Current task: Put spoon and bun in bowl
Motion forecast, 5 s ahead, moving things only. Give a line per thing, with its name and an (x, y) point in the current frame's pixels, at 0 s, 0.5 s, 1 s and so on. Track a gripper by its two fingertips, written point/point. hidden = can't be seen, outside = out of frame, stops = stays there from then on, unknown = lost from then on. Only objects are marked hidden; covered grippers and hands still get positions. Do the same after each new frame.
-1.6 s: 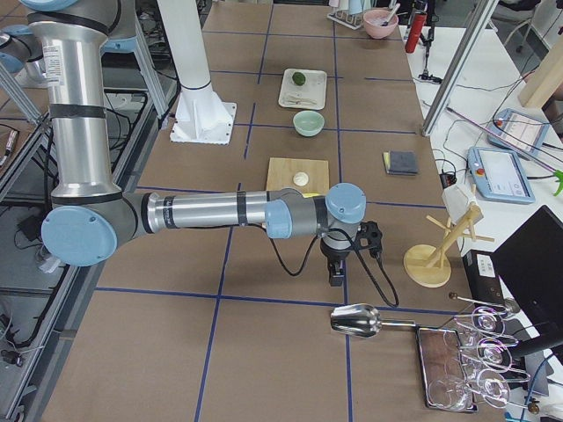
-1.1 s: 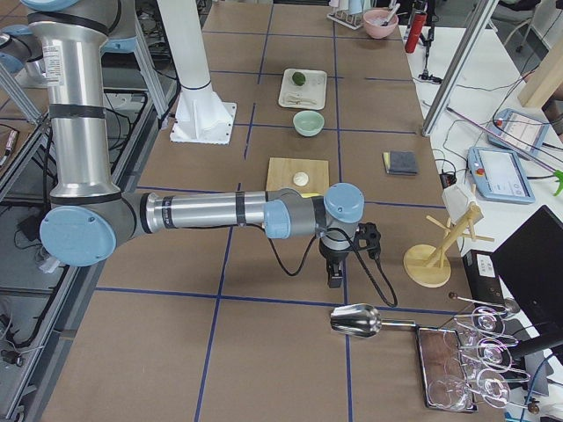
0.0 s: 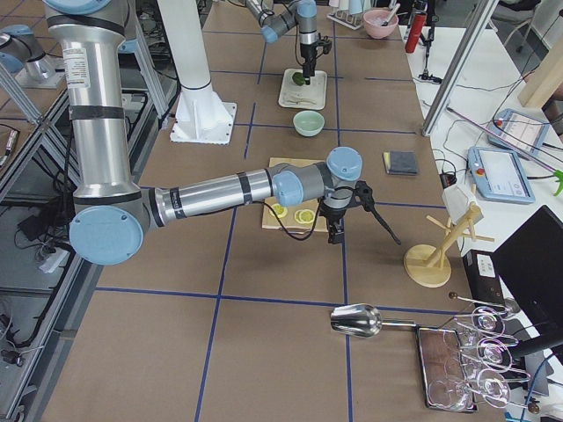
white spoon: (301, 99) (301, 99) (301, 99) (302, 97) (303, 96) (308, 104) (313, 114) (318, 123) stops
left gripper: (308, 84)/(308, 81) (305, 94)/(305, 91) (304, 100)/(304, 97) (305, 98)/(305, 96) (307, 97)/(307, 94) (310, 98)/(310, 95) (314, 99)/(314, 96) (317, 100)/(317, 97) (318, 96)/(318, 93) (319, 92)/(319, 89) (319, 89)/(319, 85)
right gripper: (336, 244)/(336, 239) (334, 244)/(334, 240) (333, 246)/(333, 241) (333, 250)/(333, 245) (333, 255)/(333, 249) (330, 240)/(330, 235) (326, 224)/(326, 219) (323, 207)/(323, 203) (314, 198)/(315, 193) (305, 189)/(306, 184) (298, 180)/(299, 175)

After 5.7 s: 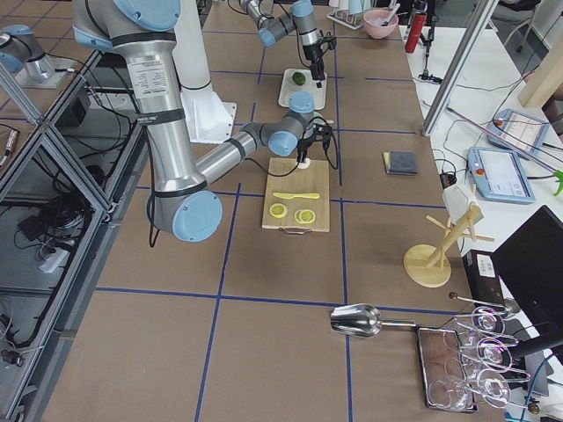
round white bun: (304, 163) (308, 133) (310, 115) (306, 121) stops
left gripper: (319, 88)/(319, 84) (324, 76)/(324, 73) (327, 68)/(327, 64) (326, 65)/(326, 61) (325, 63)/(325, 60) outside outside outside outside outside outside
right gripper: (301, 163)/(303, 158) (306, 132)/(309, 128) (309, 116)/(312, 113) (308, 127)/(310, 122) (311, 154)/(313, 148) (318, 199)/(319, 194) (325, 245)/(326, 240) (326, 260)/(326, 254) (324, 263)/(324, 257) (322, 266)/(322, 260) (319, 269)/(319, 264)

